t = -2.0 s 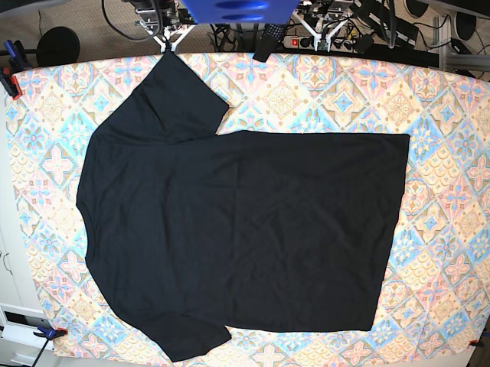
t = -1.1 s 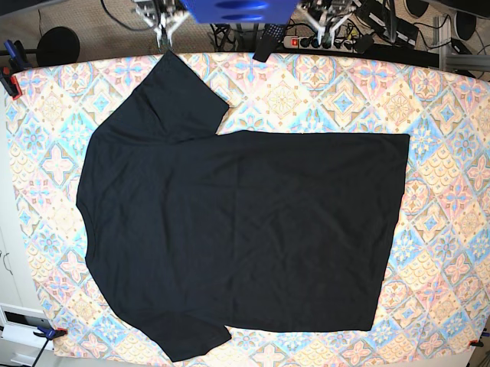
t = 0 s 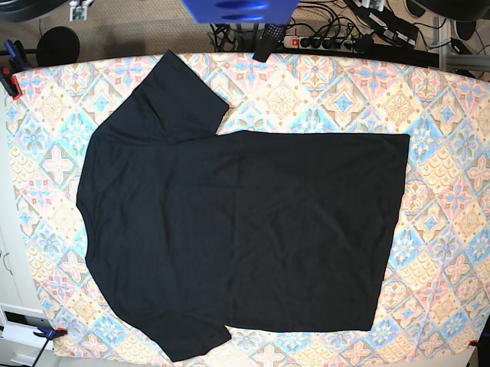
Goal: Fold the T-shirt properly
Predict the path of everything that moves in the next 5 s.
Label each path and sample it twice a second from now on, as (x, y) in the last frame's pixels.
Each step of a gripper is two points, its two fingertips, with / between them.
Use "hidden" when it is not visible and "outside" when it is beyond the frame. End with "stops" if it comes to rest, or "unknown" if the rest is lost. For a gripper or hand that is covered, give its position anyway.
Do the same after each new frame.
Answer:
robot's left gripper: outside (372, 36)/(369, 35) (376, 98)/(373, 99) (396, 120)/(389, 131) (393, 127)/(391, 140) (380, 137)/(379, 151) (375, 146)/(375, 151) (374, 135)/(374, 136) stops
robot's right gripper: outside (69, 33)/(68, 33) (86, 46)/(85, 46) (90, 53)/(89, 53) (89, 55)/(89, 55) (90, 55)/(89, 55) (104, 56)/(103, 56) (108, 67)/(107, 67) (108, 93)/(97, 89) (108, 107)/(98, 101) (129, 97)/(119, 92)

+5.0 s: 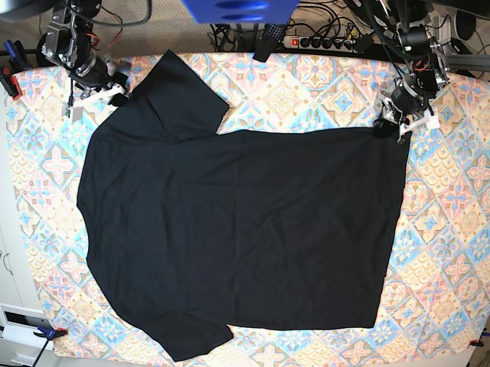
black T-shirt: (233, 217) (233, 217) (233, 217) (233, 217) (233, 217) (233, 213) (238, 192) (240, 181) (240, 195) (242, 209) (243, 214)
robot's left gripper: (375, 135)/(375, 136) (374, 135)/(374, 136) (374, 135)/(374, 136) (374, 135)/(374, 136) (374, 135)/(374, 136) (372, 128)/(372, 129) (376, 94)/(376, 95) (383, 84)/(383, 85) (388, 135)/(388, 136) (388, 171)/(388, 172) (375, 192)/(374, 193)
robot's right gripper: (129, 97)/(119, 92) (147, 101)/(137, 95) (146, 95)/(136, 90) (148, 88)/(136, 81) (166, 91)/(152, 84) (153, 83)/(153, 82) (138, 62)/(138, 62) (145, 53)/(144, 53) (133, 106)/(133, 105) (128, 162)/(128, 162) (148, 186)/(147, 186)

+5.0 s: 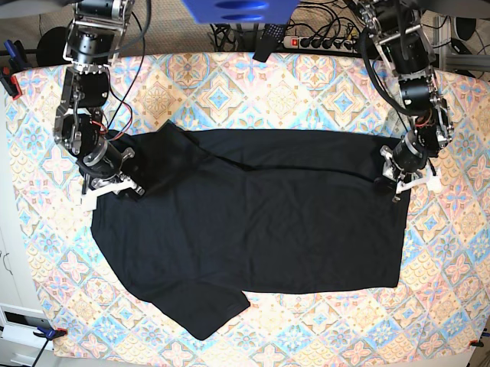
black T-shirt: (243, 214) (243, 214) (243, 214) (243, 214) (243, 214) (243, 214) (243, 214) (243, 214) (243, 214) (243, 204) (242, 179)
robot's left gripper: (375, 192)/(374, 193) (377, 187)/(376, 196) (392, 146)/(393, 161) (389, 143)/(393, 159) (387, 158)/(387, 159) (386, 155)/(386, 156) (386, 155)/(386, 156) (386, 152)/(387, 153) (386, 152)/(387, 153) (387, 150)/(388, 150) (391, 121)/(391, 121)
robot's right gripper: (148, 186)/(147, 186) (135, 192)/(127, 186) (125, 161)/(112, 156) (126, 159)/(113, 154) (114, 140)/(101, 132) (123, 141)/(115, 128) (122, 141)/(116, 127) (119, 144)/(112, 130) (114, 130)/(107, 116) (115, 141)/(112, 134) (101, 98)/(101, 97)

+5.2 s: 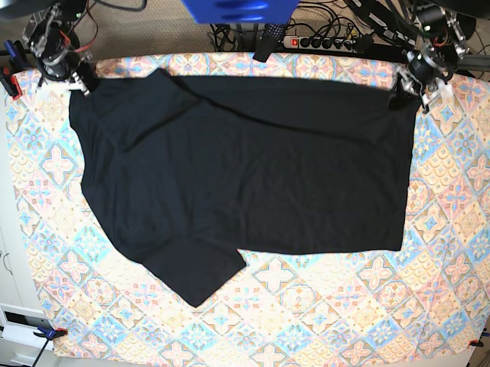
black T-shirt: (242, 169) (242, 159) stops
robot's left gripper: (389, 104)/(389, 104) (391, 91)/(391, 92) (391, 79)/(395, 93) (422, 120)/(424, 134) (426, 194)/(423, 209) (420, 224)/(408, 236) (414, 201)/(402, 212) (412, 194)/(401, 205) (381, 199)/(374, 203) (380, 187)/(379, 187) (388, 181)/(387, 181)
robot's right gripper: (97, 82)/(97, 81) (101, 75)/(98, 71) (85, 72)/(80, 61) (65, 96)/(58, 85) (86, 144)/(76, 135) (107, 145)/(95, 137) (106, 145)/(94, 137) (104, 147)/(92, 140) (104, 150)/(92, 143) (113, 167)/(99, 162) (119, 202)/(104, 203)

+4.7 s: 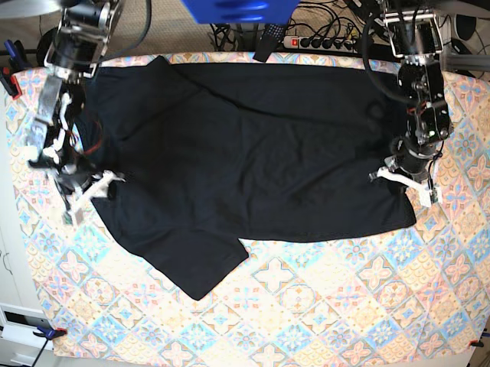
black T-shirt: (241, 157) (240, 155) (237, 153) (235, 151) (235, 151) (236, 149) (235, 141) (233, 133) (228, 124) (225, 120) (225, 119)
robot's left gripper: (389, 189)/(388, 189) (386, 173)/(385, 173) (381, 159)/(380, 160) (376, 152)/(375, 152) (376, 158)/(375, 158) (376, 157)/(375, 158) (382, 148)/(380, 148) (402, 142)/(401, 143) (400, 119)/(399, 119) (401, 103)/(399, 104) (393, 103)/(392, 103)
robot's right gripper: (115, 183)/(100, 182) (124, 211)/(109, 213) (129, 223)/(115, 224) (115, 211)/(101, 214) (123, 201)/(117, 203) (113, 195)/(112, 195) (96, 198)/(94, 199) (97, 189)/(96, 190) (89, 179)/(88, 179) (85, 169)/(84, 169) (87, 159)/(82, 160)

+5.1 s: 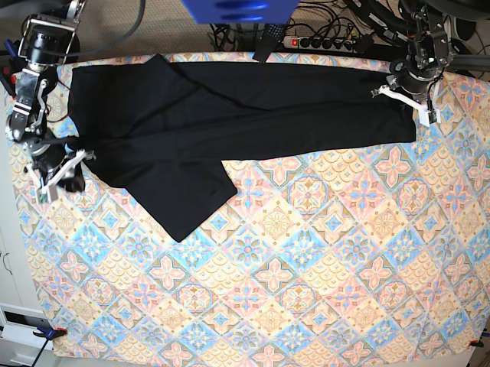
robot's left gripper: (393, 103)/(392, 103) (393, 102)/(392, 102) (393, 114)/(382, 117) (387, 109)/(371, 115) (396, 104)/(381, 110) (406, 118)/(390, 125) (406, 122)/(390, 128) stops
robot's right gripper: (84, 178)/(78, 179) (107, 184)/(94, 189) (135, 211)/(122, 217) (158, 199)/(145, 205) (162, 198)/(149, 204) (162, 197)/(149, 202) (157, 201)/(143, 205) (162, 190)/(151, 195) (160, 191)/(159, 191) (147, 169)/(146, 169) (129, 114)/(128, 115)

